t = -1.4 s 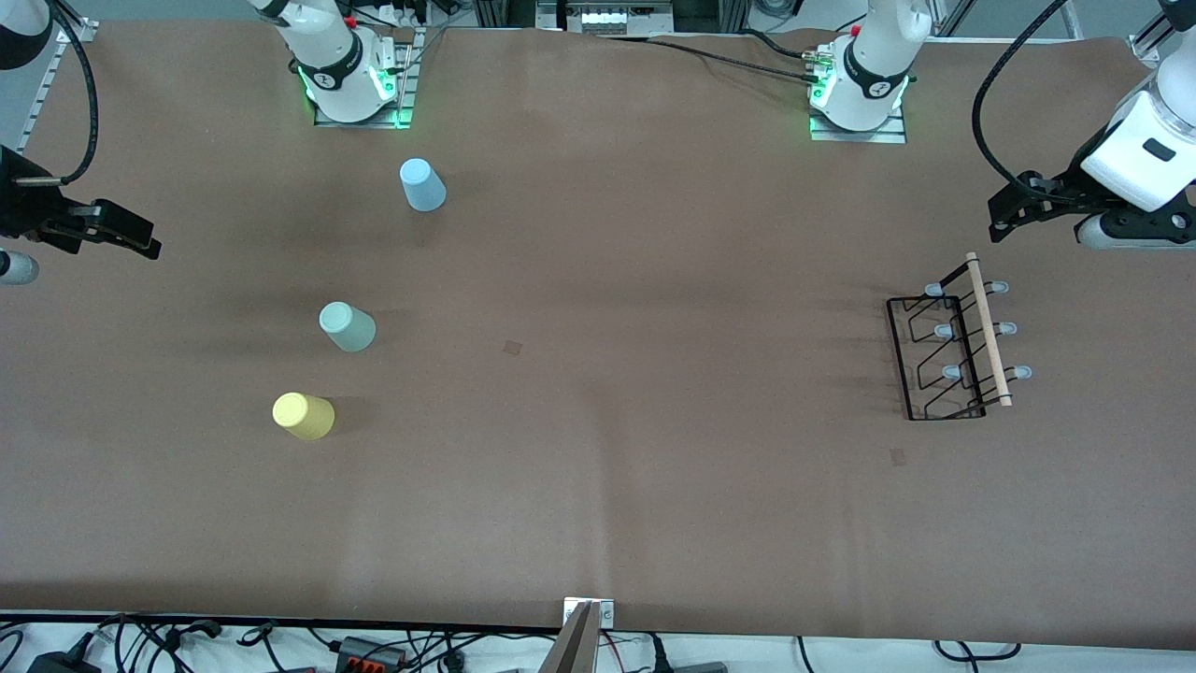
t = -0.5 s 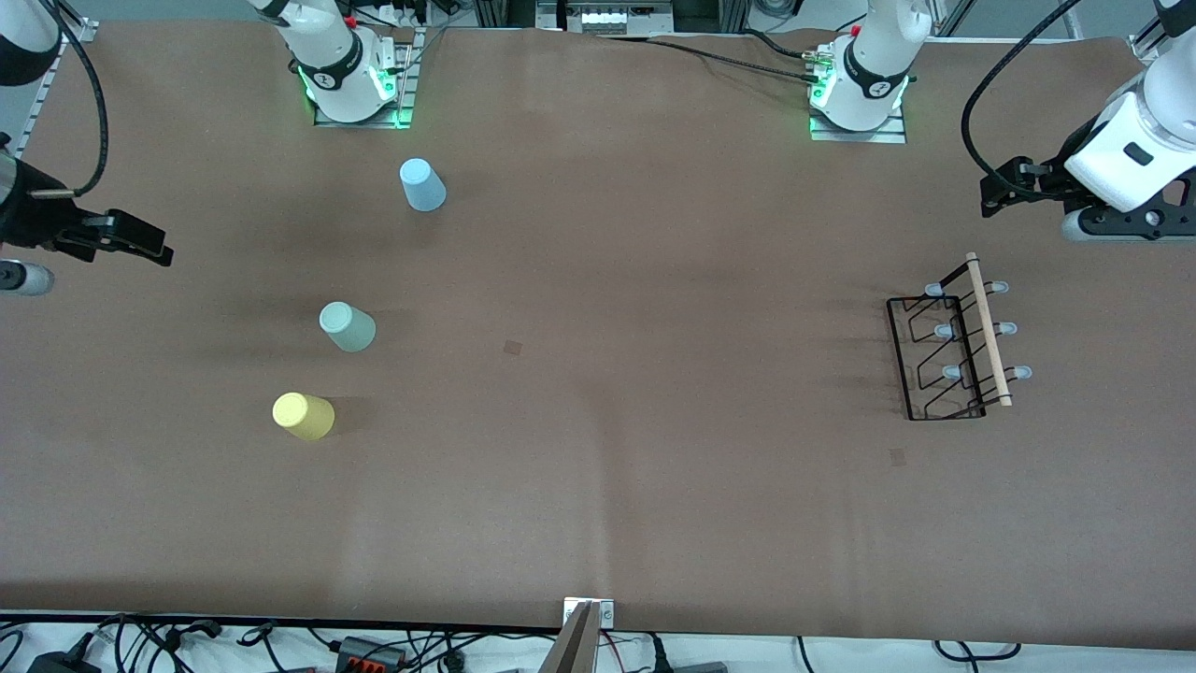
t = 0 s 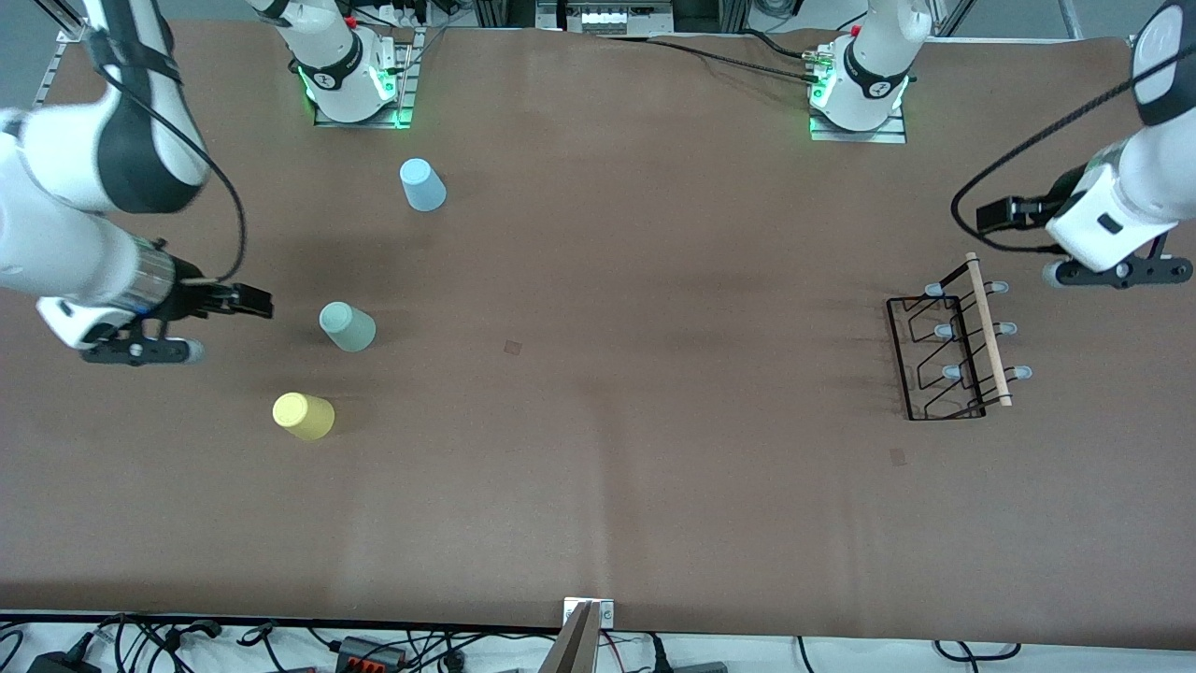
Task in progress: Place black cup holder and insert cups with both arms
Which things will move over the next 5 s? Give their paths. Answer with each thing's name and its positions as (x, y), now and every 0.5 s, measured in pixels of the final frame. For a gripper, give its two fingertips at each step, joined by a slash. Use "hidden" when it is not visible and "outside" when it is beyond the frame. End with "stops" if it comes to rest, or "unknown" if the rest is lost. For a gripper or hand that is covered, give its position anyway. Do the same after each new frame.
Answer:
black wire cup holder with wooden handle: (955, 346) (955, 346) (955, 346) (956, 346) (962, 348) (896, 342) (751, 325) (634, 304) (610, 304) stops
pale green cup: (348, 325) (348, 325) (348, 325) (348, 326) (350, 327) (347, 332) (338, 335) (341, 330) (350, 329) (356, 323) (440, 270)
robot's left gripper: (983, 227)/(1055, 224) (960, 312)/(1021, 308) (955, 330)/(1006, 326) (968, 331)/(980, 330) (977, 330)/(987, 329) (928, 334)/(939, 335) (758, 296)/(768, 298) (629, 278)/(639, 280) (599, 287)/(611, 289) (620, 290)/(670, 297) (821, 313)/(890, 326)
robot's right gripper: (205, 311)/(264, 311) (278, 332)/(329, 333) (306, 334)/(355, 334) (315, 325)/(363, 325) (321, 321)/(368, 321) (329, 324)/(361, 324) (314, 329)/(348, 329) (317, 319)/(354, 319) (326, 318)/(363, 318) (326, 316)/(364, 316) (405, 261)/(442, 270)

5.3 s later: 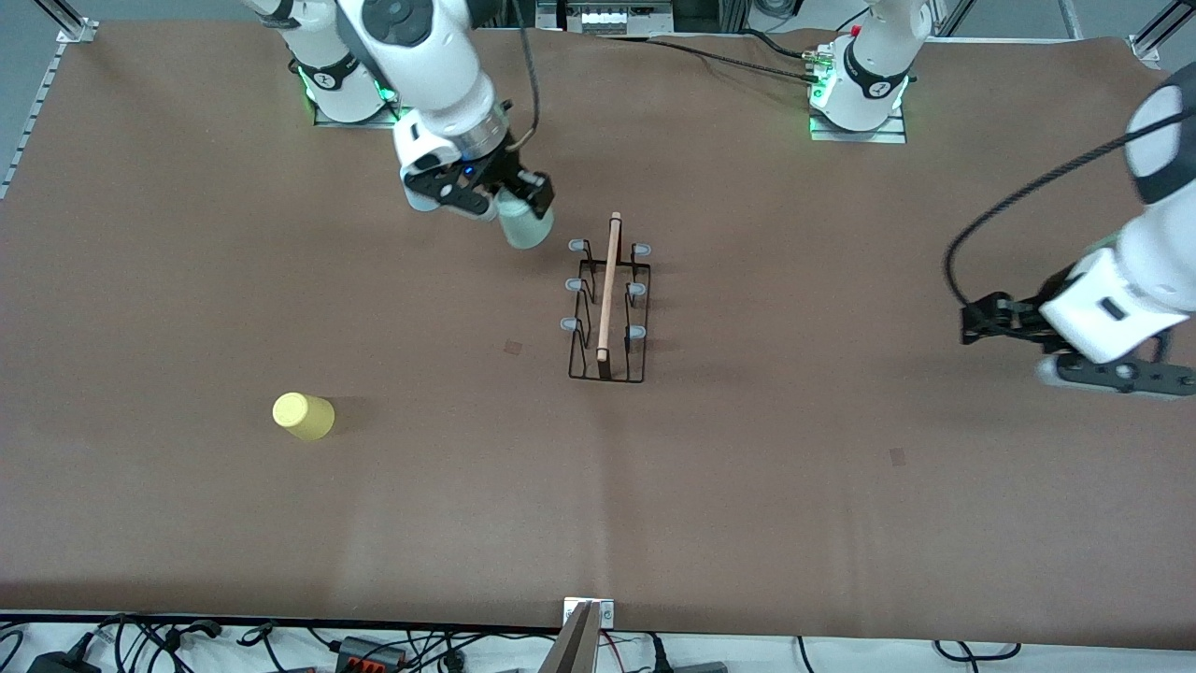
pale green cup: (523, 219) (545, 220) (567, 222) (577, 228) (579, 249) (579, 260) stops
robot's left gripper: (966, 336)/(1040, 345) (1033, 281)/(1112, 285) (1006, 239)/(1085, 242) (995, 239)/(1069, 243) stops
robot's right gripper: (504, 202)/(539, 215) (555, 190)/(589, 202) (556, 205)/(588, 217) (561, 213)/(593, 225) (551, 214)/(597, 230) (417, 265)/(471, 274) (269, 346)/(325, 336) (256, 396)/(311, 384) (256, 414)/(310, 402) (266, 415)/(318, 403) (272, 425)/(307, 415)

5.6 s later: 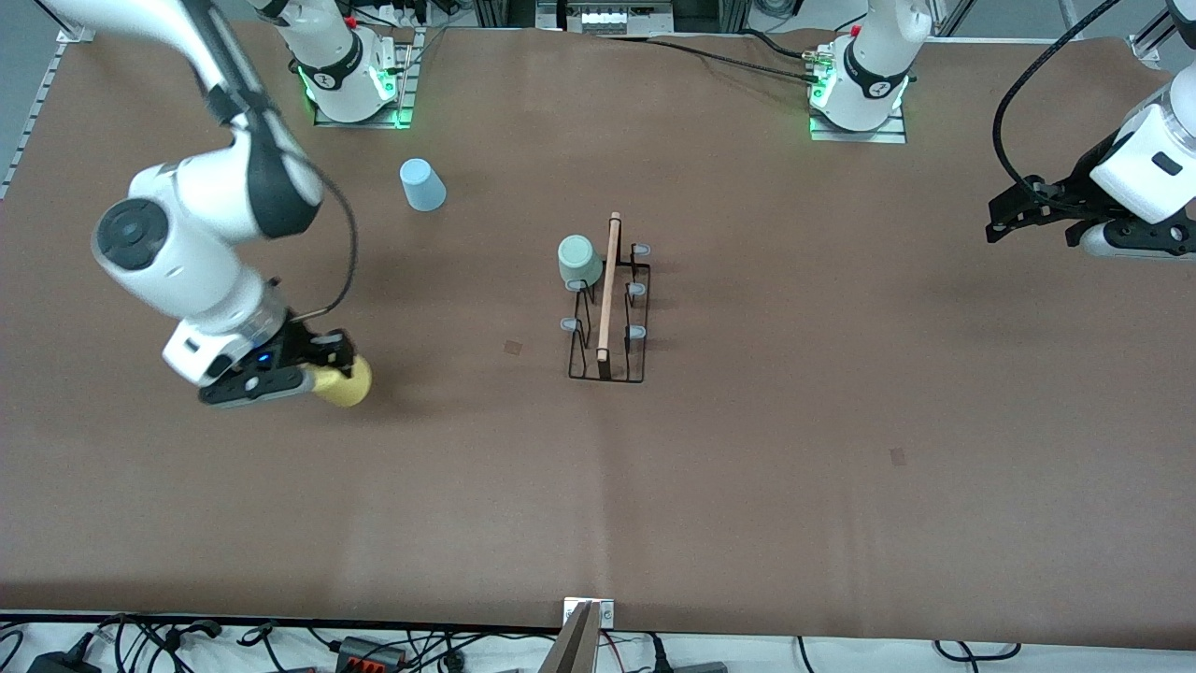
yellow cup: (338, 380) (492, 325) (559, 311) (570, 318) (576, 331) stops
robot's right gripper: (309, 381)/(348, 374) (484, 303)/(522, 309) (535, 302)/(572, 310) (542, 309)/(579, 317) (497, 318)/(552, 333) (253, 281)/(318, 296) (36, 238)/(102, 258) (56, 232)/(123, 248) (54, 236)/(123, 247) (74, 242)/(145, 251) (72, 243)/(144, 252)

